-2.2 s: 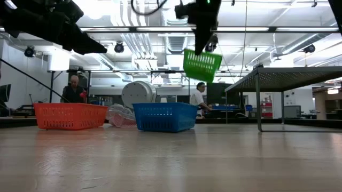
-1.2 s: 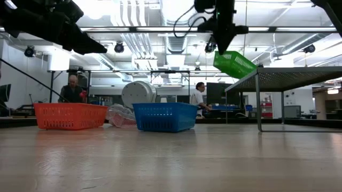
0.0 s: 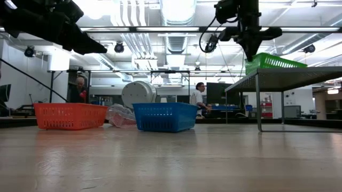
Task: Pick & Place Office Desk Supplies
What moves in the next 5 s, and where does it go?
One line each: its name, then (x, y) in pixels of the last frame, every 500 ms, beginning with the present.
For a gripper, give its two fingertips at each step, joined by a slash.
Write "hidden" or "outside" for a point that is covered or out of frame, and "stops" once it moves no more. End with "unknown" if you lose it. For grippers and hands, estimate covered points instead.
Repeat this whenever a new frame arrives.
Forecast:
green plastic basket: (275, 65) (268, 72) (263, 74) stops
robot's right gripper: (250, 61)/(251, 61) (244, 68)/(244, 68) (239, 70)/(239, 70) (240, 73)/(241, 73) (238, 74)/(240, 74) (237, 74)/(241, 74) (227, 58)/(230, 58) (210, 45)/(212, 46) (196, 55)/(197, 56) (180, 64)/(181, 65) (162, 55)/(163, 56)

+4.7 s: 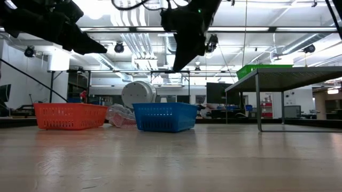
blue plastic basket: (166, 117) (166, 117) (166, 117) (166, 117) (164, 112) (162, 112) (163, 116) (163, 117) (163, 117) (163, 117) (165, 107)
robot's left gripper: (107, 51)/(104, 49) (106, 54)/(102, 52) (105, 56)/(101, 54) (105, 56)/(101, 54) (104, 57)/(100, 55) (104, 58)/(100, 56) (103, 60)/(99, 58) stops
robot's right gripper: (176, 69)/(177, 70) (161, 59)/(162, 61) (150, 74)/(153, 76) (148, 95)/(153, 95) (149, 102)/(154, 101) (152, 110)/(157, 109) (151, 107)/(155, 105) (153, 98)/(156, 94) (159, 113)/(161, 108) (160, 116)/(162, 112) (159, 113)/(159, 113)

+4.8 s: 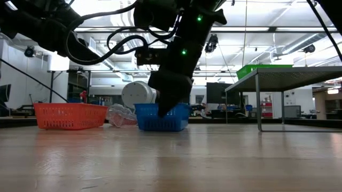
blue plastic basket: (162, 117) (169, 92) (175, 67) (190, 50) (203, 38) (223, 33) (269, 33) (292, 37) (297, 47) (295, 55) (288, 60)
robot's right gripper: (161, 114)/(161, 113) (157, 106)/(157, 105) (160, 61)/(160, 61) (187, 36)/(187, 36) (189, 26)/(189, 26) (201, 16)/(201, 16) (246, 19)/(246, 19) (267, 28)/(267, 28) (271, 41)/(271, 41) (265, 52)/(265, 52) (261, 62)/(261, 62)

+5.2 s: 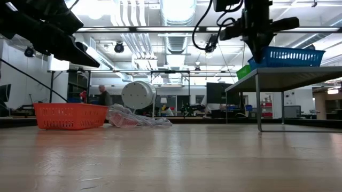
green plastic basket: (264, 74) (260, 76) stops
blue plastic basket: (285, 61) (277, 64) (273, 65) stops
robot's right gripper: (258, 62)/(258, 62) (251, 65)/(251, 65) (248, 67)/(248, 67) (249, 68)/(250, 68) (245, 69)/(254, 68) (244, 61)/(254, 60) (206, 25)/(213, 27) (173, 14)/(177, 16) (205, 8)/(206, 11) outside outside

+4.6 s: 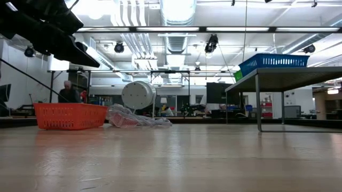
red plastic basket: (71, 116) (71, 116) (71, 116) (71, 116) (71, 116) (71, 116) (71, 116) (71, 116) (68, 116) (77, 109) (86, 103)
robot's left gripper: (99, 66)/(94, 65) (99, 66)/(94, 65) (99, 66)/(94, 65) (102, 61)/(98, 59) (98, 77)/(103, 72) (94, 97)/(95, 99) (95, 107)/(93, 109) (92, 112)/(90, 114) (89, 118)/(88, 119) (92, 118)/(92, 118) (86, 118)/(86, 118)

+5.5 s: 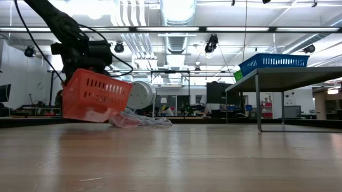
red plastic basket: (96, 96) (111, 77) (128, 56) (141, 40) (159, 33) (192, 28) (203, 29) (202, 36) (196, 42) (195, 43) (191, 45)
robot's left gripper: (88, 112)/(88, 112) (97, 96)/(97, 96) (114, 69)/(114, 69) (127, 57)/(127, 57) (141, 51)/(141, 51) (170, 48)/(170, 48) (180, 49)/(180, 49) (179, 54)/(179, 54) (174, 58)/(174, 58) (174, 57)/(175, 57) (166, 59)/(167, 59)

